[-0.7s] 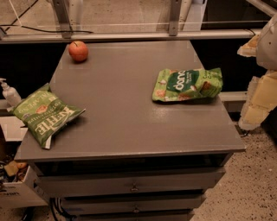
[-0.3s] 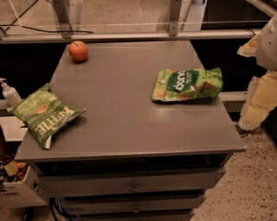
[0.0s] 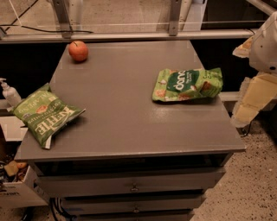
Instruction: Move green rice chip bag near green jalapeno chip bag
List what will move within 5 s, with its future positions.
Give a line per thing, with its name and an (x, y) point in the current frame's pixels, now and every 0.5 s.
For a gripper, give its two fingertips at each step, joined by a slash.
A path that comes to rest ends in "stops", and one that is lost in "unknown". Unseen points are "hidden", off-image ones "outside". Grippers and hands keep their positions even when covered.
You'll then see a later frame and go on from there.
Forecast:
green Dang rice chip bag: (187, 85) (187, 85) (187, 85) (186, 85) (187, 81) (184, 76) (166, 75) (143, 80) (118, 90) (95, 100) (89, 104)
robot gripper with yellow fingers: (237, 124)/(234, 53) (217, 117)/(221, 55) (200, 106)/(210, 52) (191, 100)/(200, 56) (189, 92)/(195, 61) (187, 85)/(190, 63) (170, 85)/(173, 60) (148, 90)/(151, 64) (124, 99)/(125, 74) (102, 109)/(103, 84) (96, 112)/(98, 87)

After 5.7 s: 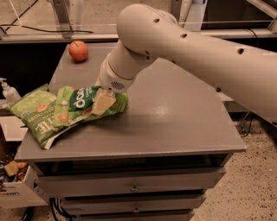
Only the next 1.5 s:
green Dang rice chip bag: (89, 105) (93, 101) stops
robot gripper with yellow fingers: (95, 113)/(97, 88) (99, 117)/(100, 81) (107, 121)/(106, 69) (139, 109)/(138, 59)

